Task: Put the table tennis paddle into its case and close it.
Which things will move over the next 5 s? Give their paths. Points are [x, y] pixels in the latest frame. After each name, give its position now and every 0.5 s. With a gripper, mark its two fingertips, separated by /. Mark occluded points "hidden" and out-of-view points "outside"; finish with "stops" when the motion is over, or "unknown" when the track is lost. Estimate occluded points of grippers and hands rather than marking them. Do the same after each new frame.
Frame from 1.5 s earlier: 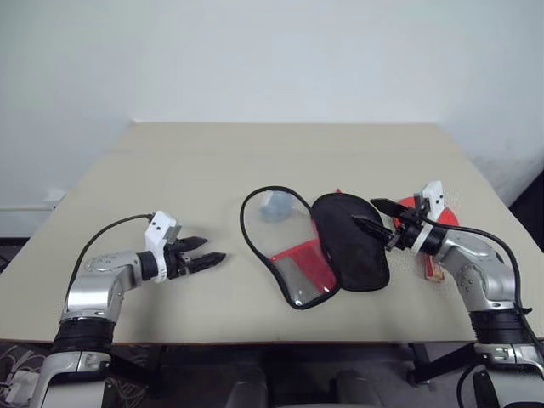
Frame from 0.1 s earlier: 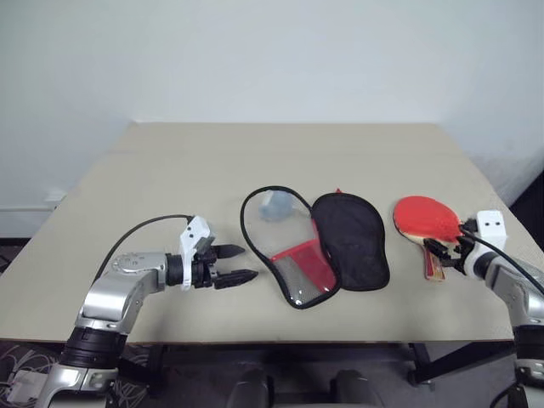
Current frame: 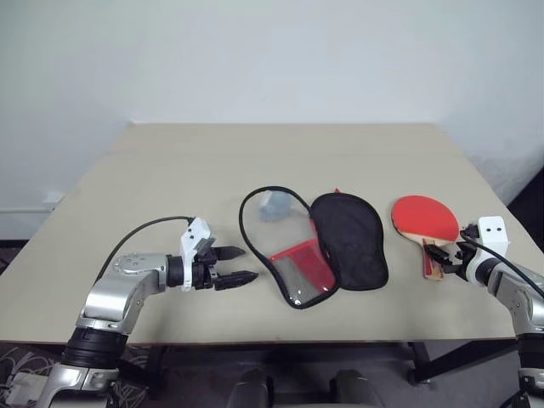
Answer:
red table tennis paddle: [427, 229] [420, 227] [414, 226] [421, 218] [347, 212] [347, 227] [352, 229] [344, 230] stops
red and black paddle case: [314, 245] [314, 245] [314, 245] [314, 245] [314, 245] [315, 243] [312, 245] [310, 244] [308, 241] [322, 238] [336, 236]
left gripper: [258, 275]/[246, 252] [261, 277]/[249, 254] [263, 279]/[252, 257] [263, 280]/[250, 258] [264, 275]/[252, 252] [271, 278]/[259, 256] [275, 275]/[262, 253] [273, 275]/[262, 252] [273, 271]/[260, 250] [308, 267]/[294, 246] [344, 263]/[328, 242]
right gripper: [424, 246]/[450, 235] [420, 247]/[436, 240] [416, 248]/[422, 244] [420, 238]/[425, 234] [350, 237]/[355, 233] [351, 254]/[357, 249] [354, 256]/[360, 251] [348, 257]/[354, 252] [337, 250]/[355, 241] [368, 213]/[387, 213] [399, 177]/[419, 185]

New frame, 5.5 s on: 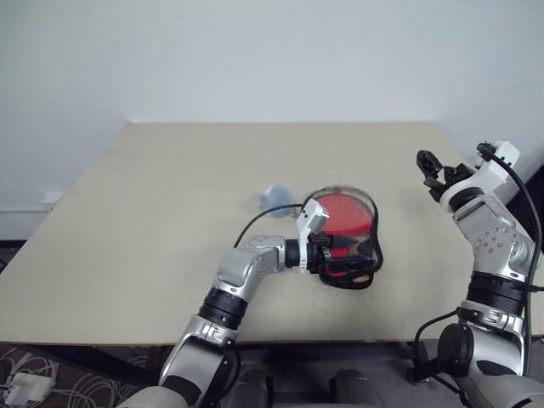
red table tennis paddle: [344, 230] [344, 230] [344, 230] [344, 230] [346, 230] [345, 230] [348, 237] [354, 252] [363, 280] [361, 287] [359, 287]
red and black paddle case: [343, 237] [343, 239] [344, 239] [343, 239] [347, 239] [345, 239] [348, 246] [354, 262] [362, 294] [360, 302] [359, 301]
blue plush zipper charm: [276, 201] [276, 201] [276, 201] [276, 201] [276, 201] [276, 201] [281, 202] [291, 208] [309, 227] stops
left gripper: [375, 263]/[358, 241] [343, 247]/[324, 233] [344, 245]/[331, 237] [339, 244]/[333, 241] [353, 244]/[345, 241] [346, 250]/[341, 248] [339, 267]/[336, 265] [343, 289]/[339, 287] [351, 327]/[345, 324] [351, 332]/[344, 326] [344, 308]/[332, 291]
right gripper: [419, 151]/[442, 167] [403, 166]/[431, 178] [401, 175]/[428, 187] [401, 181]/[428, 194] [401, 181]/[428, 194] [405, 185]/[430, 199] [404, 186]/[429, 200] [401, 186]/[426, 200] [397, 188]/[421, 200] [396, 186]/[420, 199] [391, 183]/[417, 192]

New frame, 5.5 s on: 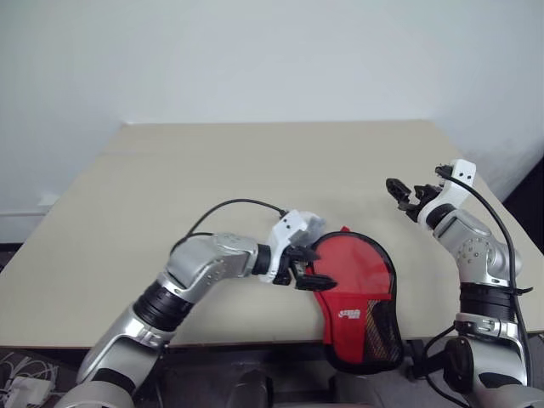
red table tennis paddle: [358, 286] [358, 286] [360, 287] [360, 287] [360, 287] [360, 287] [360, 287] [360, 287] [364, 289] [368, 291] [372, 292]
red and black paddle case: [357, 301] [357, 301] [359, 302] [359, 302] [359, 302] [359, 302] [359, 302] [359, 302] [362, 303] [366, 304] [371, 305]
blue plush zipper charm: [308, 229] [308, 229] [309, 229] [309, 229] [309, 229] [318, 220] [328, 211] [348, 201] [386, 226] [424, 251] [458, 291]
left gripper: [337, 284]/[320, 257] [365, 299]/[349, 268] [360, 303]/[348, 269] [361, 303]/[349, 269] [361, 303]/[349, 269] [362, 303]/[350, 269] [362, 303]/[350, 269] [363, 303]/[350, 269] [366, 303]/[353, 269] [368, 304]/[356, 270] [371, 304]/[358, 270]
right gripper: [387, 179]/[415, 186] [388, 178]/[416, 186] [381, 178]/[407, 183] [343, 193]/[359, 197] [308, 214]/[313, 217] [317, 209]/[322, 212] [327, 204]/[332, 206] [348, 196]/[352, 199] [387, 222]/[392, 223] [427, 248]/[433, 248] [460, 287]/[467, 287]

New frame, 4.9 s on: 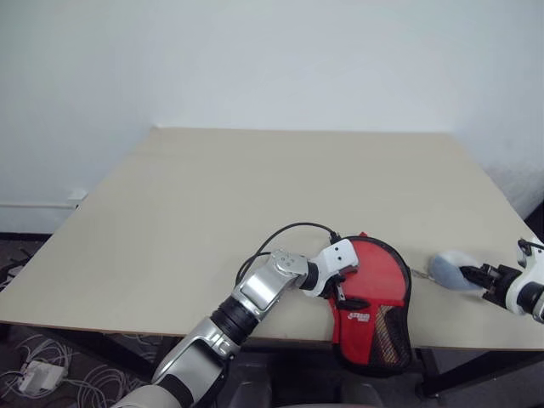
red table tennis paddle: [371, 292] [374, 294] [377, 296] [376, 296] [375, 295] [375, 295] [375, 295] [373, 296] [370, 295] [363, 286] [368, 246]
red and black paddle case: [369, 304] [372, 307] [374, 309] [374, 308] [373, 308] [372, 308] [372, 308] [371, 309] [369, 308] [362, 299] [367, 255]
blue plush zipper charm: [455, 270] [459, 313] [445, 337] [449, 346] [443, 374] [424, 389] [411, 396] [415, 393] [416, 390] [394, 387] [389, 346]
left gripper: [371, 304]/[358, 270] [372, 306]/[360, 271] [375, 308]/[363, 273] [375, 308]/[363, 273] [374, 306]/[362, 273] [373, 306]/[361, 273] [373, 306]/[360, 272] [352, 295]/[340, 263] [329, 290]/[317, 261] [324, 291]/[313, 264] [329, 289]/[316, 265]
right gripper: [459, 269]/[465, 268] [460, 311]/[467, 310] [446, 341]/[456, 332] [452, 349]/[462, 341] [448, 383]/[458, 373] [429, 399]/[434, 372] [413, 319]/[425, 297] [398, 255]/[411, 251] [384, 259]/[398, 256] [378, 250]/[391, 248] [396, 213]/[404, 211]

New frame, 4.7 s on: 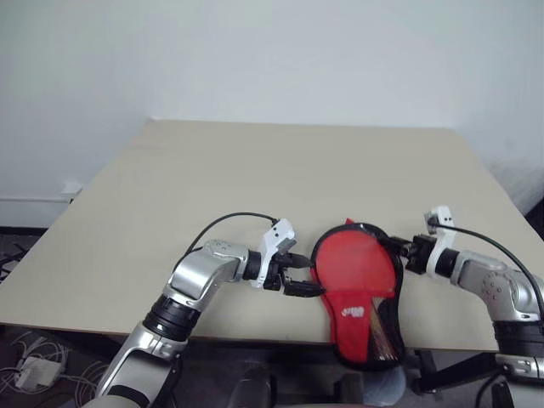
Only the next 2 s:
red table tennis paddle: [359, 281] [374, 223] [371, 224] [366, 226] [367, 226]
red and black paddle case: [358, 294] [372, 229] [370, 229] [365, 231] [366, 232]
blue plush zipper charm: [380, 383] [394, 320] [403, 252] [397, 253] [399, 254]
left gripper: [326, 291]/[314, 264] [332, 288]/[316, 266] [334, 281]/[318, 260] [328, 271]/[311, 250] [298, 261]/[282, 242]
right gripper: [377, 239]/[388, 241] [408, 196]/[415, 192] [406, 202]/[412, 200] [391, 205]/[408, 207] [367, 197]/[387, 190]

